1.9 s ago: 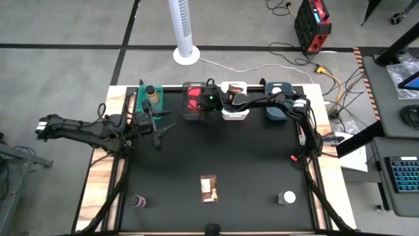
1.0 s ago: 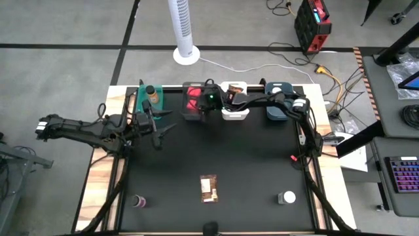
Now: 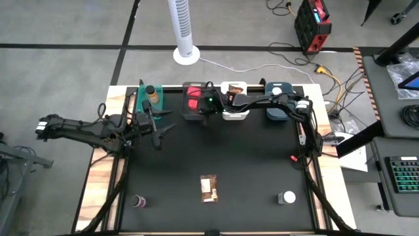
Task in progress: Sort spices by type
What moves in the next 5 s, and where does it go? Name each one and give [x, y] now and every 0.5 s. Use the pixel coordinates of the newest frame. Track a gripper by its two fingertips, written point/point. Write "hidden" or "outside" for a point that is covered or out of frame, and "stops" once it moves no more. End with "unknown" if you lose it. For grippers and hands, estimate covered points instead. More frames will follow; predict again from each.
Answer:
left gripper: [177, 123]/[173, 111] [177, 123]/[173, 111] [177, 123]/[173, 111] [176, 123]/[172, 110] [176, 123]/[172, 110] [176, 123]/[172, 110] [176, 123]/[172, 110] [176, 123]/[172, 110] [177, 123]/[173, 111] [184, 131]/[182, 119] [191, 145]/[191, 133]
right gripper: [196, 110]/[197, 100] [198, 110]/[198, 99] [200, 108]/[200, 96] [199, 105]/[199, 94] [198, 104]/[198, 93] [199, 105]/[198, 94] [200, 105]/[199, 94] [201, 104]/[200, 93] [204, 104]/[204, 93] [223, 117]/[224, 105] [247, 140]/[250, 128]

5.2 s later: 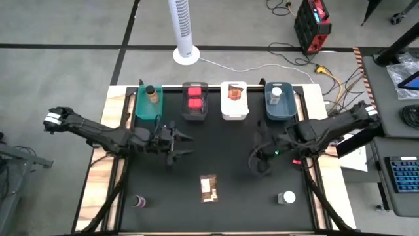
left gripper: [194, 151]/[194, 140] [201, 166]/[202, 154] [204, 181]/[208, 173] [206, 188]/[211, 179] [207, 190]/[212, 180] [205, 190]/[211, 180] stops
right gripper: [257, 149]/[260, 138] [257, 162]/[261, 151] [256, 166]/[259, 154] [254, 164]/[258, 152] [251, 162]/[258, 152] [248, 163]/[256, 152] stops

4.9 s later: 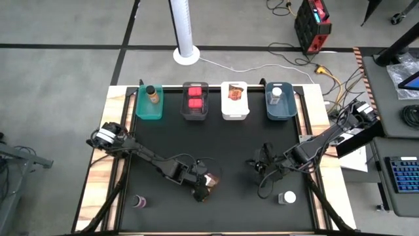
orange-brown spice packet: [206, 187] [208, 185] [216, 196] [216, 198] [216, 198] [217, 197] [220, 195] [235, 184] [238, 167] [237, 153] [238, 154]
left gripper: [204, 189]/[209, 180] [205, 187]/[208, 183] [215, 195]/[217, 193] [216, 197]/[218, 194] [216, 197]/[219, 195] [217, 196]/[220, 194] [220, 194]/[225, 190] [219, 186]/[224, 177] [221, 180]/[225, 168] [227, 173]/[228, 162] [236, 164]/[238, 154]
right gripper: [245, 162]/[255, 152] [245, 162]/[255, 152] [240, 165]/[249, 159] [234, 180]/[239, 174] [230, 191]/[232, 185] [227, 196]/[227, 189] [227, 195]/[228, 192] [233, 182]/[234, 179] [238, 168]/[239, 166] [242, 158]/[243, 154] [246, 157]/[249, 149]

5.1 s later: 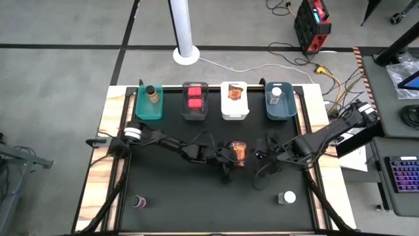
orange-brown spice packet: [238, 154] [237, 153] [236, 166] [235, 169] [235, 170] [235, 170] [234, 171] [236, 168] [244, 152] [240, 127] hidden
left gripper: [238, 163]/[240, 152] [237, 159]/[238, 155] [233, 168]/[234, 165] [231, 171]/[232, 168] [231, 172]/[232, 169] [231, 172]/[232, 169] [231, 173]/[231, 170] [229, 177]/[231, 167] [225, 179]/[228, 166] [209, 168]/[210, 154] [196, 163]/[196, 153]
right gripper: [247, 157]/[250, 147] [248, 158]/[252, 147] [242, 167]/[241, 155] [241, 172]/[236, 159] [240, 173]/[233, 162] [239, 174]/[231, 163] [237, 170]/[233, 165] [239, 165]/[237, 163] [247, 150]/[245, 147] [241, 127]/[241, 124] [237, 117]/[237, 114]

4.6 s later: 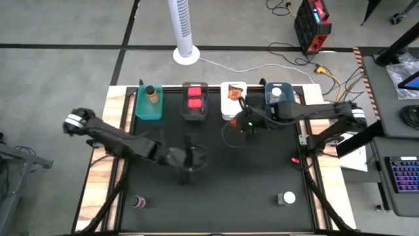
orange-brown spice packet: [238, 122] hidden hidden hidden hidden [234, 108] stops
left gripper: [205, 165]/[205, 151] [193, 162]/[193, 153] [181, 160]/[181, 155] [177, 159]/[177, 155] stops
right gripper: [240, 123]/[239, 119] [237, 115]/[237, 112] [234, 108]/[234, 105] [233, 106]/[233, 103] [232, 107]/[232, 104] stops

